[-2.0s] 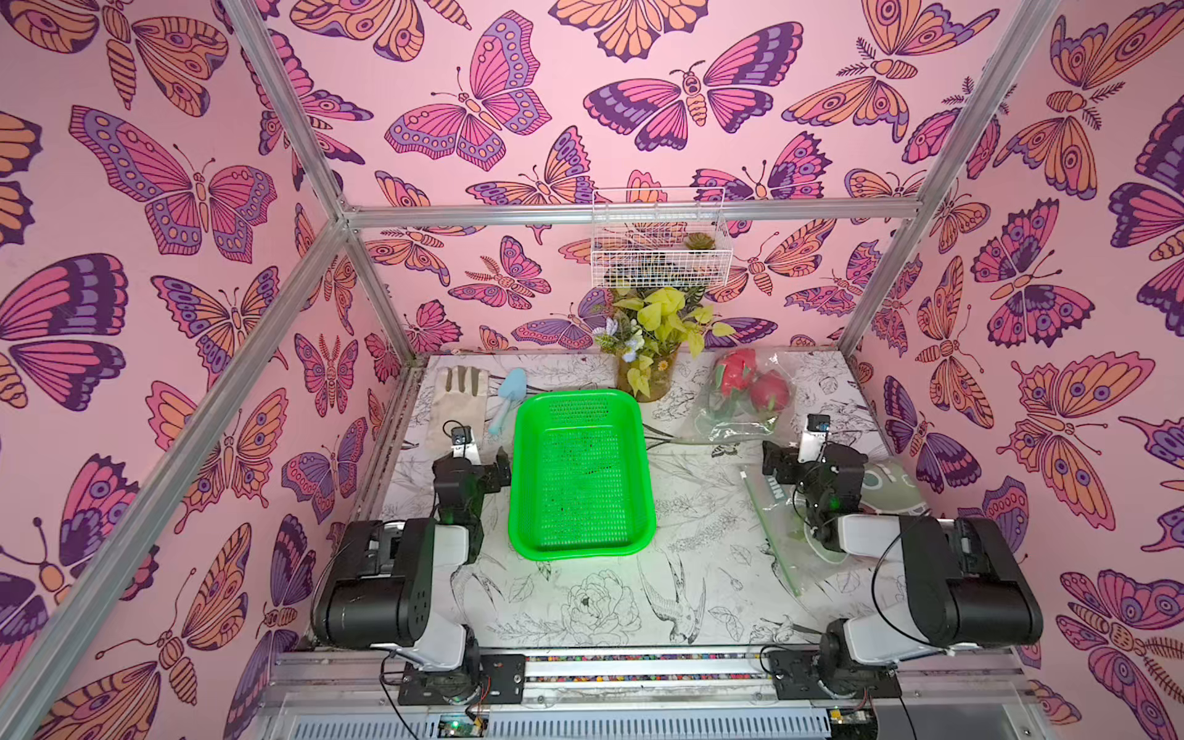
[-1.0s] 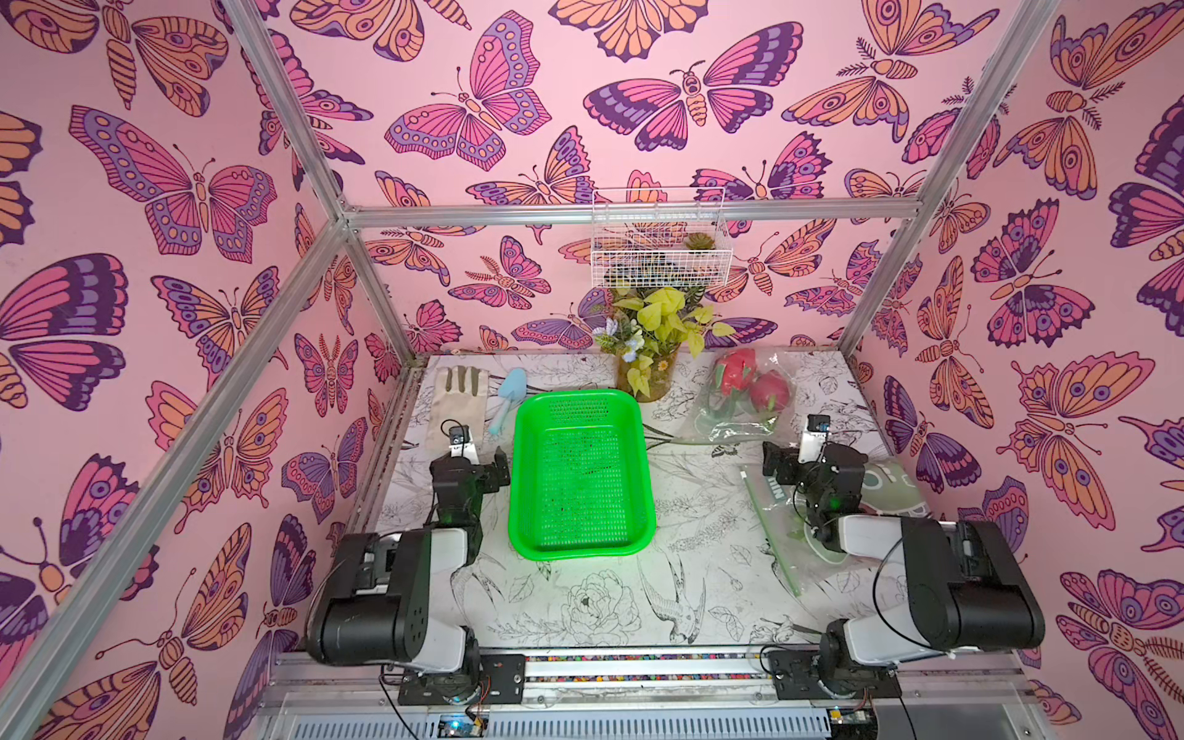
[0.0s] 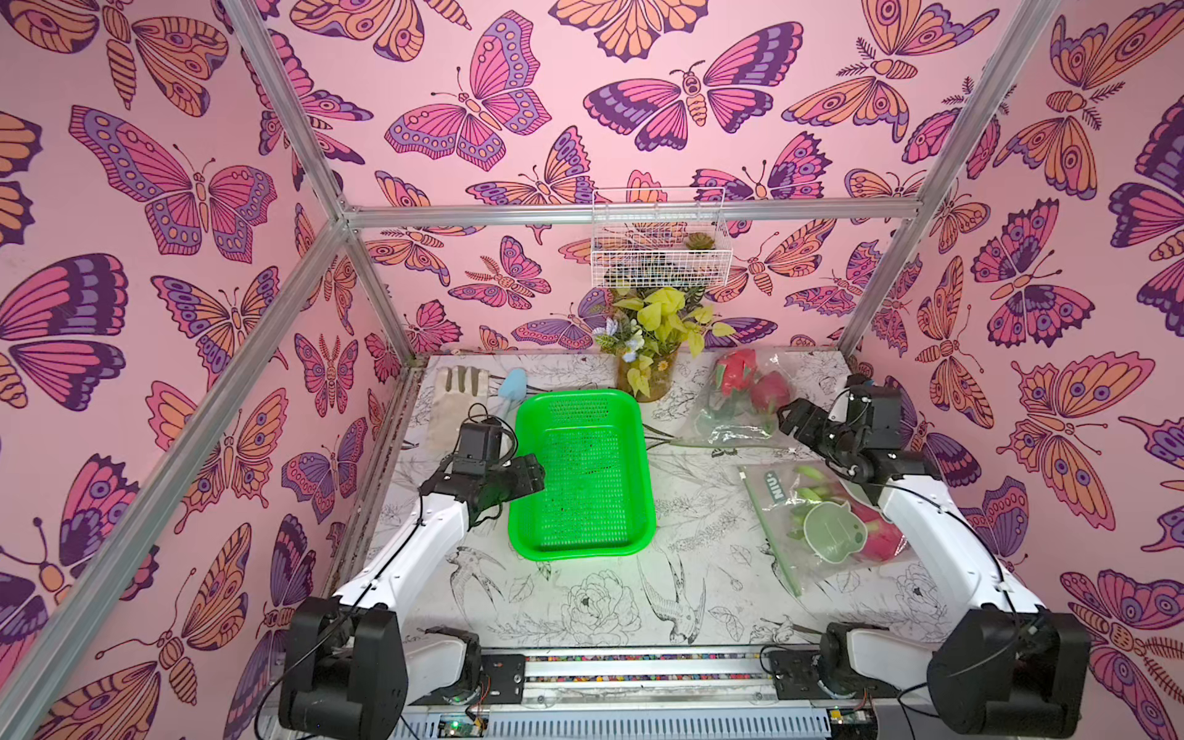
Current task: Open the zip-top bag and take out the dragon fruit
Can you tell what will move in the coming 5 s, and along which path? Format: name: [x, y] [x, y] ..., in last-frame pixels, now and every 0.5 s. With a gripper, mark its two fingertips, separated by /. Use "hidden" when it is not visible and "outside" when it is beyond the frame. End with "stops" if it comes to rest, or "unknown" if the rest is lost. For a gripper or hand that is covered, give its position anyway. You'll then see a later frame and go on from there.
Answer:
zip-top bag with dragon fruit: [742, 398] [742, 398] [742, 398] [742, 398] [742, 396] [744, 390] [746, 391] [750, 393] [754, 398] [746, 436] [740, 447]
robot's left gripper: [510, 482]/[541, 472] [530, 480]/[539, 477] [520, 459]/[525, 457] [509, 450]/[523, 447] [564, 407]/[591, 417] [703, 409]/[719, 437] [740, 393]/[753, 427] [759, 402]/[770, 432] [760, 410]/[761, 411] [762, 380]/[763, 381] [752, 394]/[752, 395]
robot's right gripper: [780, 410]/[815, 432] [781, 421]/[813, 443] [781, 434]/[804, 453] [778, 433]/[794, 447] [779, 425]/[782, 428] [780, 399]/[782, 402] [780, 394]/[782, 397] [782, 390]/[784, 393] [782, 371]/[790, 386] [802, 337]/[811, 338] [794, 388]/[799, 368]

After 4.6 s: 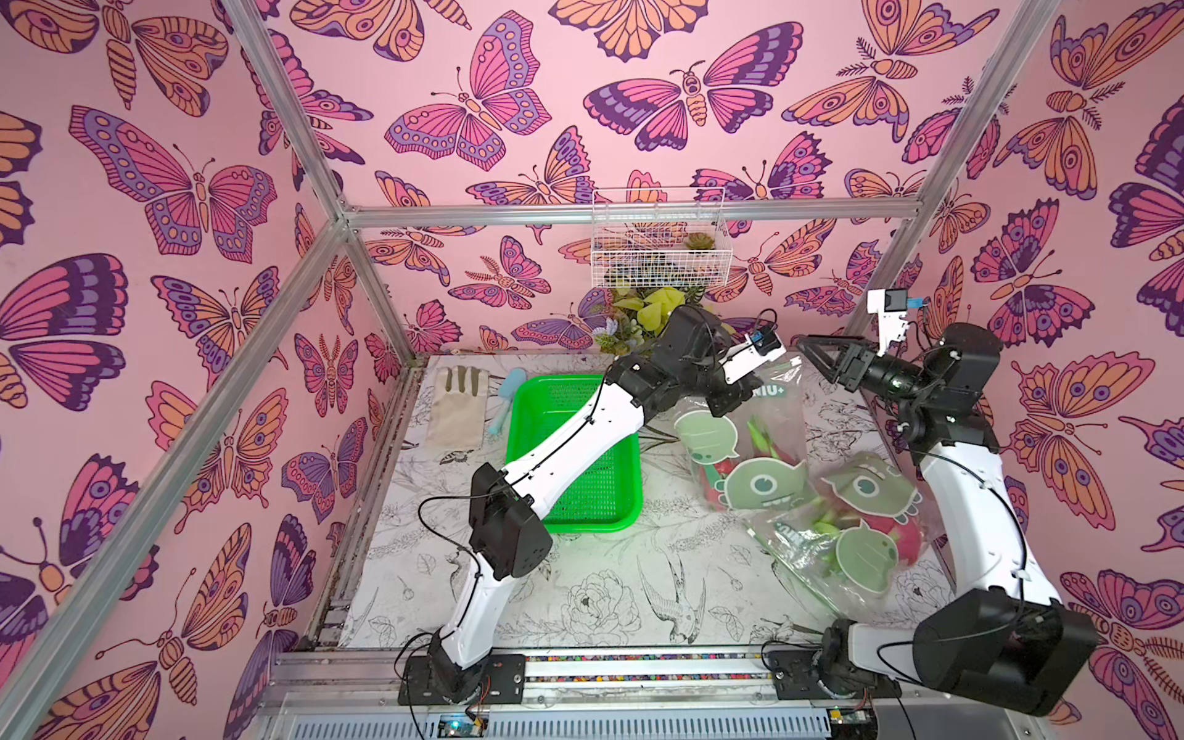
zip-top bag with dragon fruit: [746, 442] [740, 447] [734, 452] [733, 447] [732, 446] [729, 457] stops
robot's left gripper: [761, 383]/[761, 383] [751, 394]/[751, 394] [745, 399]/[745, 400] [746, 400]/[746, 401] [746, 403]/[746, 404] [745, 389]/[754, 422] [752, 377]/[761, 408] [763, 379]/[772, 403] [770, 389]/[771, 394] [769, 390]/[770, 393] [761, 397]/[762, 400]
robot's right gripper: [799, 341]/[808, 339] [794, 393]/[799, 371] [778, 411]/[778, 386] [772, 405]/[772, 390] [772, 396]/[772, 395] [765, 400]/[765, 399] [762, 406]/[761, 405] stops

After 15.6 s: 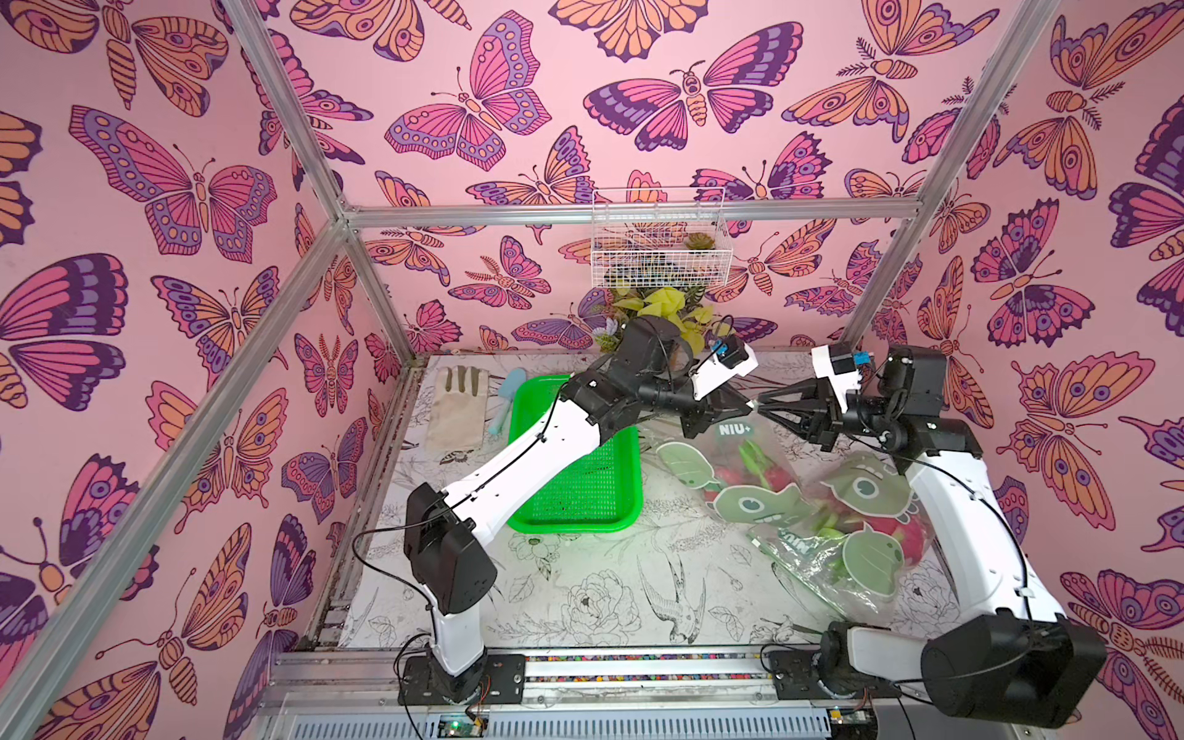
robot's left gripper: [749, 405]/[750, 410] [750, 405]/[752, 409] [747, 398]/[753, 418] [753, 400]/[756, 413] [752, 409]/[752, 412] [749, 408]/[750, 412] [744, 412]/[744, 415] [741, 417]/[742, 421] [738, 418]/[738, 421] [720, 408]/[721, 410] [715, 418]/[716, 421]
robot's right gripper: [760, 408]/[760, 397] [756, 405]/[756, 405] [755, 408]/[755, 407] [755, 410]/[755, 409] [755, 410]/[755, 409] [755, 407]/[755, 406] [755, 406]/[755, 405] [756, 406]/[756, 405] [756, 409]/[756, 405] [743, 419]/[743, 392] [732, 436]/[730, 406]

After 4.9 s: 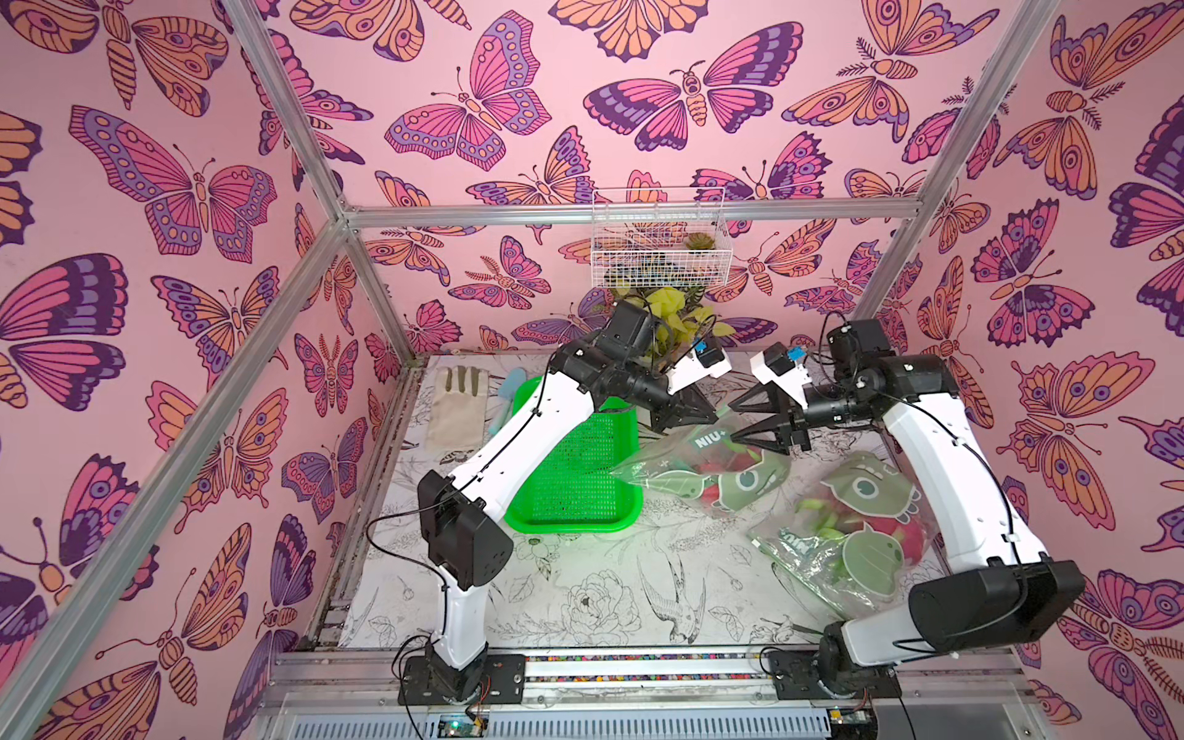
zip-top bag with dragon fruit: [705, 464] [705, 466] [705, 468] [708, 466] [717, 460] [728, 452] [737, 445] [739, 444] [735, 446] [733, 457] [725, 464]
robot's left gripper: [715, 417]/[716, 420] [717, 418]/[718, 421] [718, 418]/[718, 421] [719, 414]/[720, 417] [718, 414]/[718, 417] [696, 432]/[697, 435] [676, 448]/[677, 451] [663, 462]/[664, 465] [647, 463]/[661, 484] [668, 405]/[688, 428] [689, 407]/[701, 418]
robot's right gripper: [732, 436]/[729, 407] [729, 427]/[727, 400] [721, 416]/[721, 415] [723, 409]/[723, 408] [737, 394]/[737, 393] [756, 380]/[757, 379] [765, 375]/[766, 375] [768, 375]/[768, 374] [772, 373]/[773, 372] [767, 388]/[767, 387] [757, 407]/[757, 406]

